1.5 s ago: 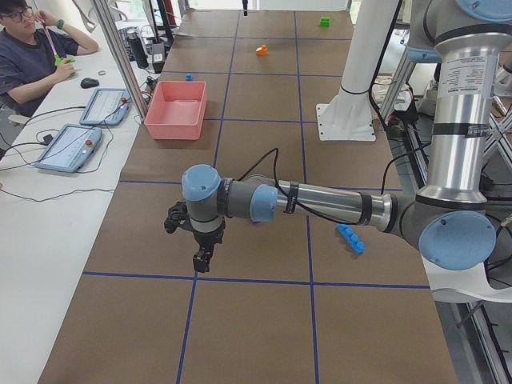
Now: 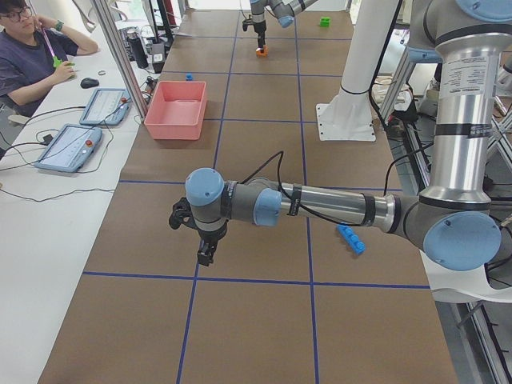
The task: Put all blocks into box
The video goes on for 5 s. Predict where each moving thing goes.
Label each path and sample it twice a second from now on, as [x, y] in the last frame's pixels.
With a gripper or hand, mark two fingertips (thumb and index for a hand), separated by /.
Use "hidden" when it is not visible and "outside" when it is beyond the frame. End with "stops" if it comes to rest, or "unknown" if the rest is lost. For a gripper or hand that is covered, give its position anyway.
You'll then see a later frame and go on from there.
orange block: [262, 51] [257, 45] [253, 40] [243, 34] [227, 37] [211, 49] [194, 59] [188, 70] [183, 82] [180, 96] [180, 113]
green-handled reacher tool: [45, 34] [44, 33] [44, 33] [44, 33] [45, 32] [47, 30] [53, 30] [52, 23] [50, 15] [50, 16] [50, 29]
hand on the right: [41, 26]/[35, 19] [40, 24]/[34, 18] [38, 23]/[33, 16] [38, 22]/[33, 16] [39, 19]/[35, 13] [43, 14]/[39, 7] [49, 11]/[43, 5] [48, 12]/[40, 5] [47, 13]/[36, 6] [44, 15]/[34, 7] [42, 17]/[33, 9]
robot's left gripper: [210, 261]/[222, 235] [210, 260]/[222, 235] [208, 257]/[220, 231] [214, 232]/[225, 209] [228, 220]/[241, 200] [240, 214]/[253, 196] [247, 210]/[262, 195] [247, 209]/[262, 195] [247, 211]/[262, 197] [245, 210]/[260, 196] [241, 212]/[256, 198]
robot's right gripper: [262, 54]/[263, 47] [263, 55]/[264, 51] [258, 48]/[259, 45] [246, 38]/[246, 36] [231, 40]/[233, 38] [213, 55]/[215, 53] [195, 65]/[199, 63] [186, 76]/[190, 73] [183, 91]/[185, 88] [179, 94]/[182, 90] [175, 93]/[183, 85]

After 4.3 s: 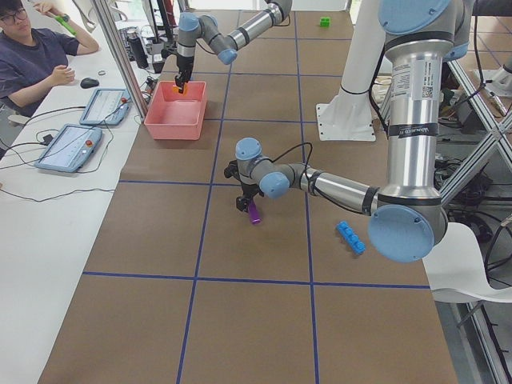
orange block: [180, 88] [180, 106] [180, 113] stops
purple block: [254, 212] [254, 212] [253, 212] [252, 208] [248, 187] [245, 166] [212, 136] [169, 103] [160, 101] [166, 109] [174, 119]
green-handled reacher tool: [50, 10] [50, 24] [49, 28] [48, 28] [49, 27] [50, 27] [50, 27] [49, 28] [48, 13] [47, 16] [47, 27]
robot's left gripper: [246, 211]/[261, 197] [242, 211]/[257, 197] [241, 213]/[256, 199] [246, 211]/[254, 203] [250, 206]/[255, 201] [245, 173]/[249, 167] [211, 119]/[213, 112] [165, 97]/[167, 91] [156, 102]/[157, 97] [163, 107]/[165, 102] [167, 109]/[168, 101]
robot's right gripper: [181, 94]/[184, 91] [177, 94]/[182, 89] [173, 91]/[182, 83] [172, 89]/[181, 82] [170, 83]/[179, 76] [177, 66]/[184, 59] [190, 55]/[191, 46] [190, 59]/[191, 49] [191, 69]/[191, 58] [188, 79]/[189, 68] [188, 82]/[189, 71]

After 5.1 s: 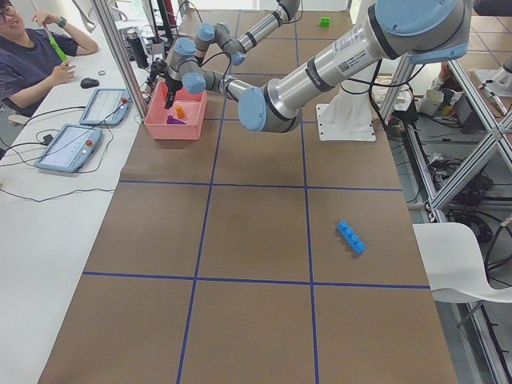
green-handled reacher tool: [46, 30] [44, 9] [44, 14] [43, 22] [45, 26] [48, 27] [50, 29] [50, 24] [51, 22] [54, 30] [51, 27]
hand on the right: [41, 23]/[33, 18] [42, 16]/[34, 8] [42, 18]/[34, 11] [42, 21]/[34, 15] [42, 20]/[33, 15] [42, 19]/[33, 13] [42, 17]/[33, 11] [42, 15]/[34, 7] [42, 14]/[35, 6] [44, 18]/[37, 11] [43, 19]/[35, 13]
robot's left gripper: [167, 108]/[168, 100] [167, 103]/[169, 89] [169, 94]/[171, 80] [177, 107]/[179, 92] [218, 150]/[225, 133] [261, 171]/[266, 154] [297, 188]/[302, 170] [322, 198]/[328, 182] [337, 203]/[343, 189] [339, 229]/[347, 213] [347, 233]/[355, 217]
robot's right gripper: [188, 83]/[189, 71] [188, 83]/[188, 77] [184, 76]/[184, 72] [174, 65]/[175, 62] [171, 84]/[173, 80] [171, 93]/[174, 87] [171, 79]/[176, 69] [194, 54]/[199, 42] [224, 35]/[225, 23] [236, 31]/[237, 19] [240, 29]/[239, 18]

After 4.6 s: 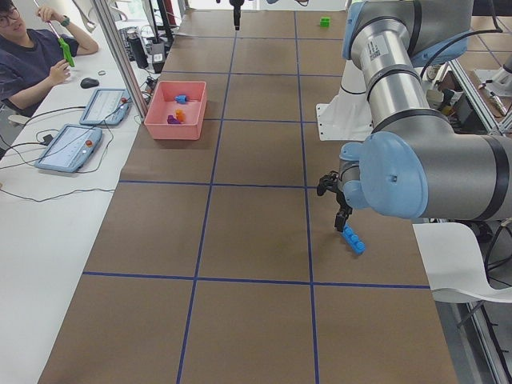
long blue block: [350, 238] [350, 238] [350, 238] [350, 238] [351, 232] [352, 223] [341, 209] [319, 189] [283, 167] [238, 143] [205, 116]
green-handled reacher tool: [54, 30] [51, 26] [47, 23] [42, 32] [43, 45] [47, 58] [49, 65] [49, 63] [50, 60] [53, 58] [61, 62]
hand on the left: [64, 60]/[69, 65] [61, 61]/[68, 64] [57, 62]/[66, 65] [42, 69]/[50, 73] [43, 69]/[50, 71] [50, 66]/[57, 65] [55, 65]/[61, 62] [56, 66]/[62, 62] [57, 67]/[63, 63] [58, 68]/[64, 65] [58, 70]/[64, 67]
hand on the right: [44, 18]/[37, 12] [43, 19]/[35, 13] [42, 21]/[34, 16] [40, 32]/[33, 36] [42, 47]/[37, 54] [47, 63]/[43, 71] [49, 72]/[46, 79] [50, 73]/[46, 79] [52, 74]/[48, 80] stops
robot's left gripper: [339, 230]/[348, 214] [347, 233]/[356, 217] [350, 237]/[359, 222] [350, 239]/[359, 224] [351, 241]/[359, 227] [352, 234]/[355, 228] [349, 206]/[350, 199] [327, 187]/[327, 179] [279, 178]/[280, 171] [238, 144]/[239, 137] [208, 118]/[209, 112]
robot's right gripper: [237, 31]/[237, 19] [240, 29]/[239, 17] [243, 28]/[242, 16] [248, 25]/[246, 13] [251, 24]/[249, 12] [251, 24]/[249, 12] [257, 19]/[254, 8] [268, 19]/[264, 10] [275, 9]/[272, 2] [291, 7]/[287, 1] [303, 14]/[300, 7]

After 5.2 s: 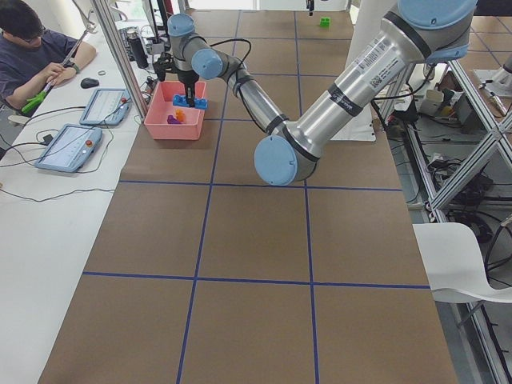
long blue block: [190, 102] [176, 100] [162, 98] [159, 100] [166, 107] [173, 114] [180, 118] [185, 120] stops
green block: [325, 22] [325, 22] [325, 22] [322, 20] [315, 18] [309, 16] hidden hidden hidden hidden [185, 76]
robot's left gripper: [192, 107]/[193, 100] [176, 94]/[176, 88] [163, 99]/[163, 92] [158, 101]/[158, 95] [154, 101]/[154, 95] [166, 101]/[166, 95] [176, 99]/[175, 83] [177, 96]/[176, 82] [177, 134]/[180, 119] [188, 176]/[195, 160] [198, 193]/[205, 176]
robot's right gripper: [310, 17]/[307, 10] [323, 21]/[320, 15] [327, 23]/[325, 17] [324, 23]/[323, 20] [319, 23]/[318, 21] [311, 20]/[310, 19] [291, 5]/[291, 4] outside [222, 24]/[223, 21] [192, 60]/[194, 57] [184, 76]/[185, 73]

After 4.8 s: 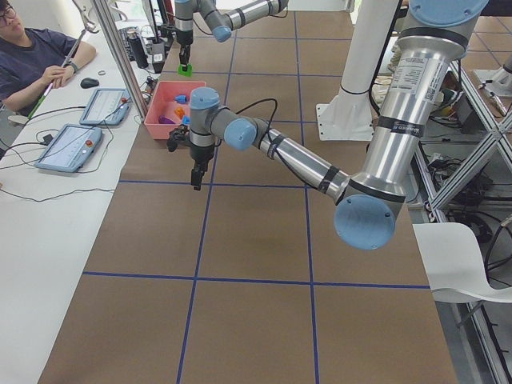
green block: [185, 70] [186, 88] [188, 105] stops
green-handled reacher tool: [65, 63] [65, 63] [65, 63] [65, 63] [65, 63] [63, 64] [59, 63] [47, 58] [28, 45] [9, 33] hidden
hand on the left: [58, 73]/[65, 69] [58, 73]/[65, 69] [58, 73]/[65, 69] [58, 73]/[65, 69] [58, 73]/[64, 69] [52, 76]/[58, 71] [47, 76]/[53, 69] [38, 71]/[44, 66] [25, 67]/[31, 67] [12, 62]/[17, 68] [10, 51]/[16, 55]
hand on the right: [58, 76]/[53, 86] [58, 76]/[53, 86] [58, 76]/[53, 86] [58, 76]/[53, 86] [57, 76]/[53, 86] [57, 75]/[52, 86] [53, 73]/[49, 83] [43, 64]/[40, 74] [26, 48]/[24, 58] [9, 32]/[7, 41] [4, 28]/[1, 35]
robot's left gripper: [197, 189]/[204, 172] [201, 201]/[207, 183] [200, 205]/[207, 187] [197, 228]/[205, 206] [196, 269]/[208, 243] [213, 291]/[223, 262] [214, 291]/[224, 262] [213, 290]/[224, 262] [216, 291]/[225, 262] [222, 289]/[227, 260] [221, 283]/[227, 254]
robot's right gripper: [185, 72]/[186, 69] [182, 79]/[184, 74] [180, 61]/[183, 53] [211, 28]/[210, 20] [237, 15]/[235, 7] [247, 9]/[247, 2] [257, 5]/outside [258, 4]/outside [259, 5]/outside [261, 6]/outside [262, 7]/[263, 1]

